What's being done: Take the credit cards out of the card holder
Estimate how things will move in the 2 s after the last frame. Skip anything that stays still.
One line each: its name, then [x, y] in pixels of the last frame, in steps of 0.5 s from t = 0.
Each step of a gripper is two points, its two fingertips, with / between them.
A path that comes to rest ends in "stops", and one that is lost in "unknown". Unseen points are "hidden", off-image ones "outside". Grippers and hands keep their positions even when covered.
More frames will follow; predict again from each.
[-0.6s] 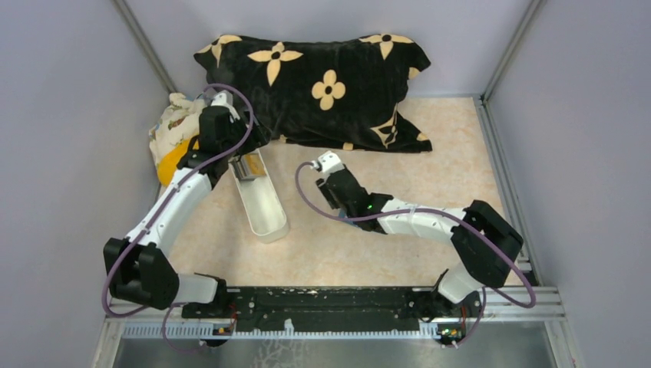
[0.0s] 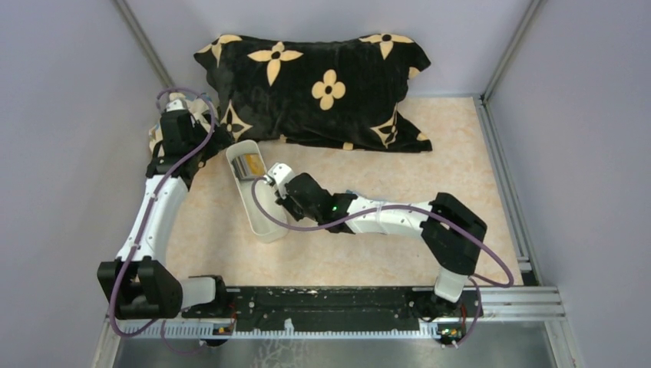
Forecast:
white oblong tray: [258, 191] [260, 190] [272, 183] [285, 171] [288, 166]
stack of gold and grey cards: [248, 166] [249, 166] [253, 165] [261, 161] [263, 159]
robot's left gripper: [206, 150]/[230, 135] [208, 154]/[231, 140] [212, 154]/[234, 140] [215, 154]/[237, 140] [220, 154]/[241, 141]
robot's right gripper: [286, 202]/[286, 202] [278, 217]/[278, 217] [296, 199]/[296, 199] [317, 163]/[317, 163] [317, 154]/[317, 154]

